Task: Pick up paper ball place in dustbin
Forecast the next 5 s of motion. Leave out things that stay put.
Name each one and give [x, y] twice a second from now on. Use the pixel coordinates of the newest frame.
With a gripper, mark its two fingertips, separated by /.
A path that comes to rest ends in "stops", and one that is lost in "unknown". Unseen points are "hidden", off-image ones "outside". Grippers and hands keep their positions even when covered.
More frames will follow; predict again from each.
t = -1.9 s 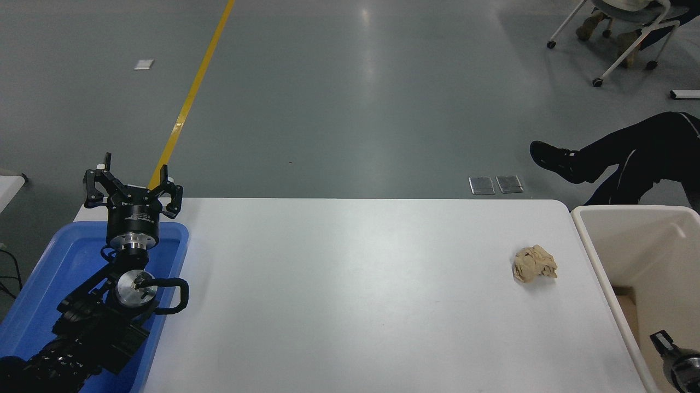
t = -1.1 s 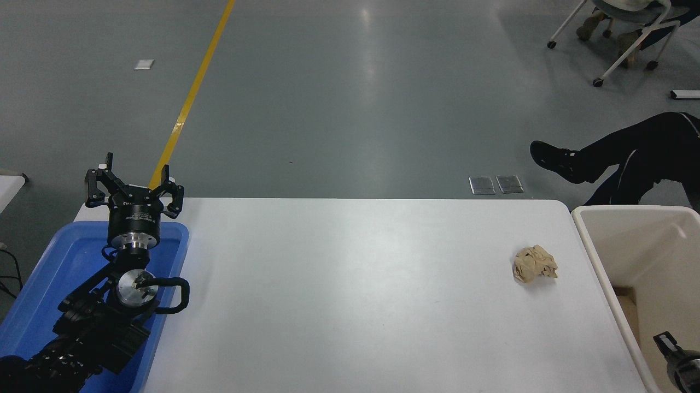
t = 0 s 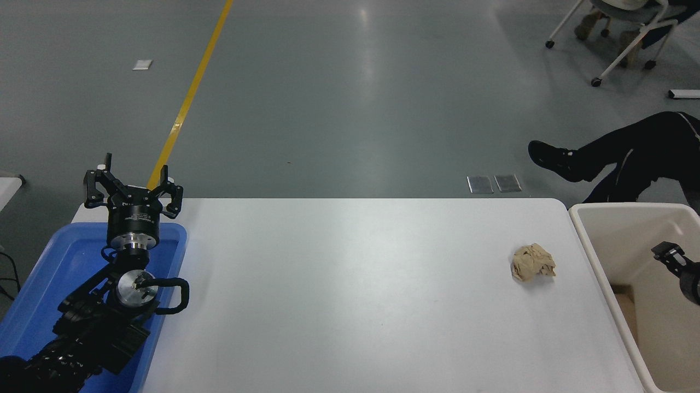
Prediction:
robot's right gripper: [658, 256]/[688, 288] [569, 207]/[609, 232] [523, 205]/[567, 228] [502, 199]/[555, 219] [520, 206]/[577, 223] [543, 213]/[599, 229] [561, 230]/[609, 248] [548, 255]/[592, 272] [517, 254]/[557, 270] [511, 257]/[543, 267] [534, 264]/[534, 264]

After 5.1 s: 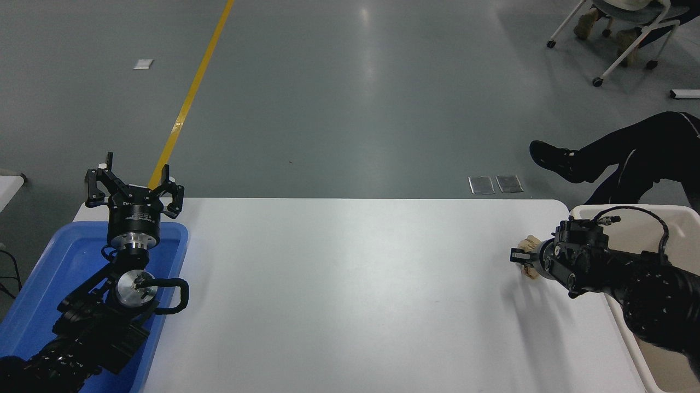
crumpled brown paper ball: [535, 258] [549, 255] [549, 255] [568, 226] [594, 205] [630, 206] [652, 234] [663, 264] hidden hidden hidden
robot's right gripper: [536, 263]/[536, 263] [550, 262]/[550, 262] [551, 263]/[551, 263] [573, 239]/[573, 239] [599, 215]/[599, 215] [635, 211]/[635, 211] [652, 248]/[652, 248] [649, 275]/[692, 301] [647, 278]/[693, 308] [618, 229]/[659, 256] [562, 214]/[608, 233]

